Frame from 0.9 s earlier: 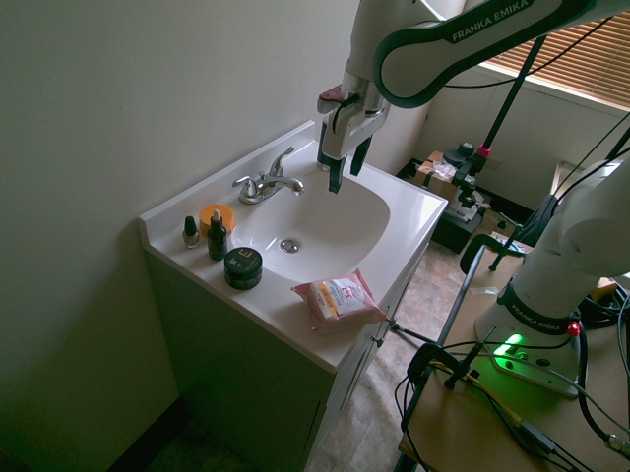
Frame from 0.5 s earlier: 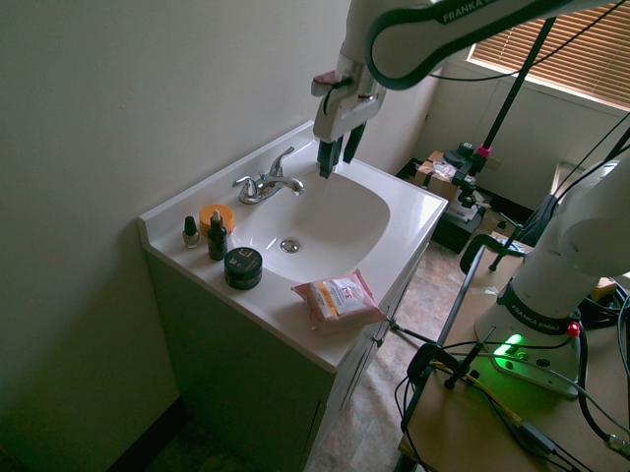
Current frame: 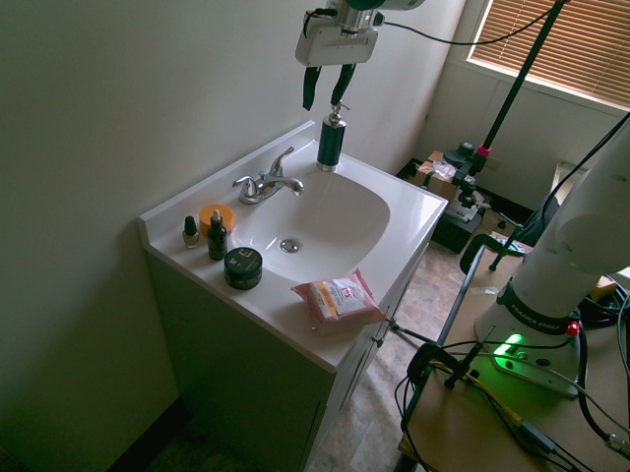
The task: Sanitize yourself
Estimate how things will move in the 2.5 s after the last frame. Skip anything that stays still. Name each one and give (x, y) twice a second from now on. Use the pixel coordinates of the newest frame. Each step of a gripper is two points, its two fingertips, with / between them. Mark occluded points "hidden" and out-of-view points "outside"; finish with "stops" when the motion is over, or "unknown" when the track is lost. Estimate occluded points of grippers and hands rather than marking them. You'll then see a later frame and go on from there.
robot gripper: (307, 109)/(334, 105) (320, 97)/(338, 95) (332, 95)/(340, 95) stops

